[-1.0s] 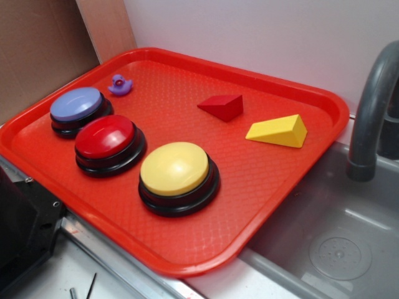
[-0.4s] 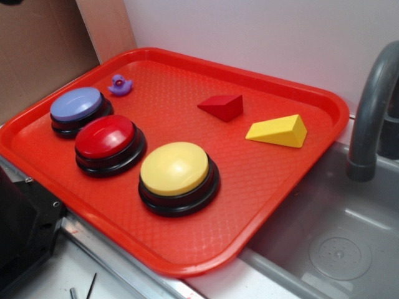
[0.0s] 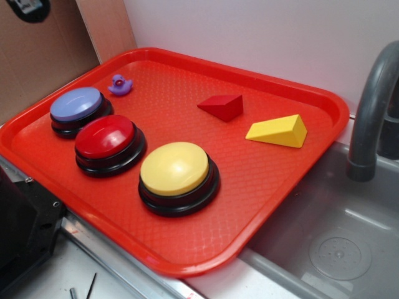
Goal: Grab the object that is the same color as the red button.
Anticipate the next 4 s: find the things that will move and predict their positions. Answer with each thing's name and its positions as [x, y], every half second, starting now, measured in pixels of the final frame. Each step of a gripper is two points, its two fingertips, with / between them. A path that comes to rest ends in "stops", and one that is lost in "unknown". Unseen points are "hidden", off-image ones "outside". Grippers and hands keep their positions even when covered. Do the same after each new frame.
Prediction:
red wedge block: [224, 107] [224, 107] [224, 107] [224, 107] [224, 107] [220, 103] [203, 85] [186, 67] [175, 56]
robot's right gripper: outside/[53, 10] [148, 25]/[135, 47] [205, 50]/[193, 77] [229, 73]/[211, 93] [232, 91]/[208, 109] [242, 102]/[220, 123] [241, 109]/[224, 128] [222, 95]/[211, 115] [161, 25]/[169, 40]

